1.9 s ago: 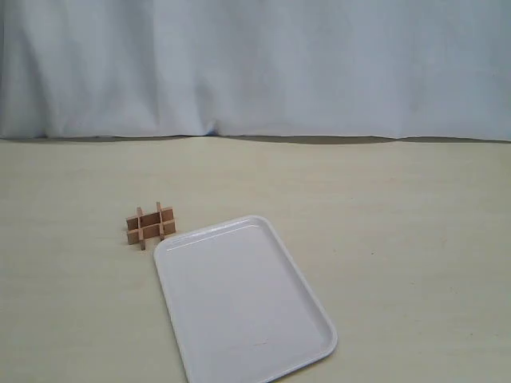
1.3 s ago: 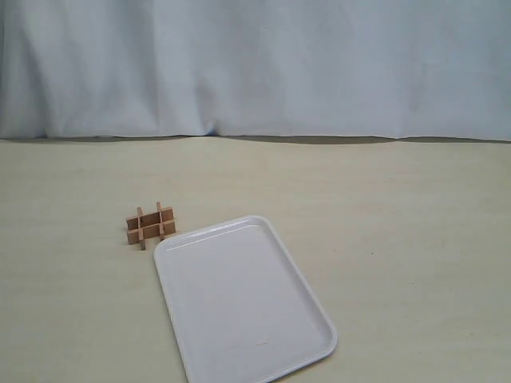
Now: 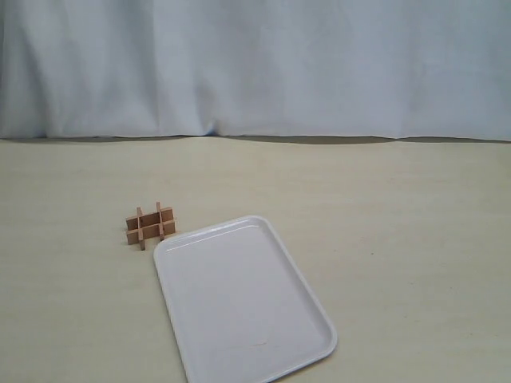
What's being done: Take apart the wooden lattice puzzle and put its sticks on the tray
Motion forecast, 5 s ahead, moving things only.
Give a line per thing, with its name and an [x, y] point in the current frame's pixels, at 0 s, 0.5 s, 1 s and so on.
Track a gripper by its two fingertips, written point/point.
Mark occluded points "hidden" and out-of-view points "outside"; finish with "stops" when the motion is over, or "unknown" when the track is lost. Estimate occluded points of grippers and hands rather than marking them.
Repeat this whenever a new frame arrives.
notched wooden stick: [141, 228] [141, 228] [141, 228] [141, 228] [141, 228] hidden hidden hidden hidden [240, 214] [236, 249]
black robot gripper: outside outside [128, 221]/[153, 224] [120, 240]/[148, 242] [121, 241]/[149, 241] [127, 240]/[147, 241] [132, 240]/[144, 240] [131, 238]/[139, 239] [125, 221]/[133, 221] [184, 219]/[191, 223] [220, 257]/[227, 262]

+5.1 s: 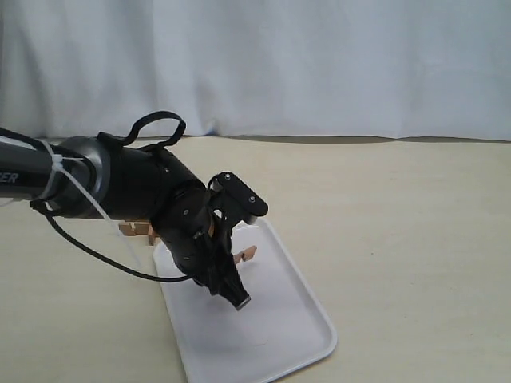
notched wooden stick: [234, 260] [226, 267] [226, 267] [226, 267] [226, 267] [226, 268] [226, 268] [226, 268] [226, 268] hidden hidden
black robot gripper: [219, 267]/[226, 272] [201, 259]/[227, 256] [133, 214]/[159, 218] [131, 232]/[156, 236] [142, 231]/[155, 233] [146, 231]/[156, 233] [149, 233]/[158, 234] [150, 233]/[158, 235] [144, 230]/[152, 231] [169, 242]/[177, 245] [215, 266]/[222, 270]

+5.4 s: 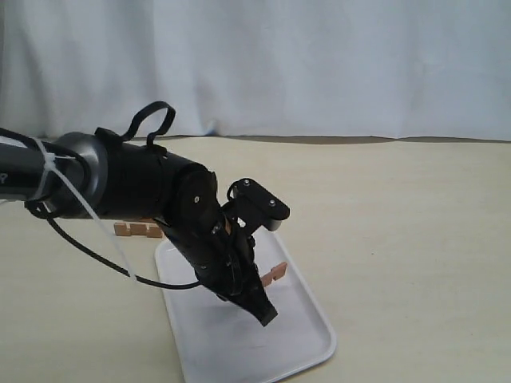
notched wooden stick: [265, 281] [263, 286] [261, 290] stops
notched wooden stick: [138, 230] [138, 230] [138, 230] [138, 230] [138, 230] [138, 233] [134, 237] [132, 228] [182, 247] [230, 274] [228, 281]
black robot gripper: [252, 285]/[259, 290] [195, 261]/[211, 255] [139, 238]/[164, 219] [131, 237]/[156, 216] [135, 242]/[158, 221] [137, 241]/[150, 227] [136, 240]/[141, 231] [136, 225]/[141, 218] [185, 243]/[191, 238] [229, 264]/[240, 256] [213, 241]/[247, 217]

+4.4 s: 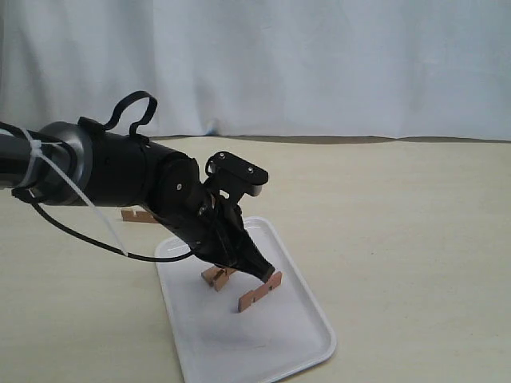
notched wooden stick: [231, 273] [228, 280] [227, 284] stops
notched wooden stick: [145, 216] [145, 216] [145, 216] [145, 216] [145, 216] [145, 216] [143, 217] [138, 224] [132, 230] [132, 230] [128, 228]
black robot gripper: [232, 268]/[239, 264] [216, 245]/[246, 225] [192, 218]/[234, 188] [162, 206]/[194, 182] [146, 209]/[170, 190] [149, 224]/[172, 205] [149, 229]/[173, 210] [138, 235]/[162, 217] [127, 241]/[150, 223] [126, 241]/[149, 223] [130, 231]/[153, 217]

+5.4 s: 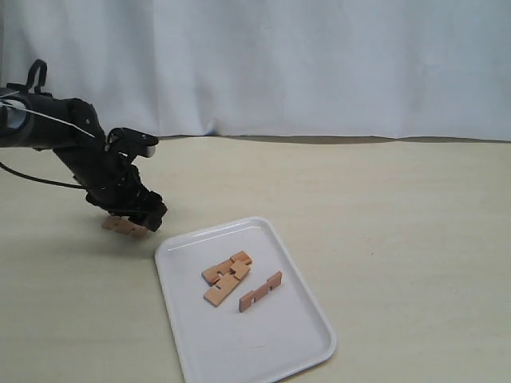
notched wooden stick: [227, 284] [227, 284] [227, 284] [227, 284] [227, 284] [227, 284] [227, 284] [227, 284] [219, 295] [209, 308] [209, 308]
notched wooden stick: [125, 227] [125, 227] [125, 227] [125, 227] [125, 227] [122, 218] [212, 226] [241, 246] [238, 259] [232, 270] [232, 270]
black robot gripper: [133, 222]/[157, 211] [118, 219]/[153, 218] [103, 216]/[150, 225] [95, 215]/[148, 230] [96, 219]/[148, 233] [98, 210]/[145, 223] [195, 215]/[234, 233] [226, 235]/[264, 253] [218, 235]/[255, 245] [198, 229]/[235, 231] outside

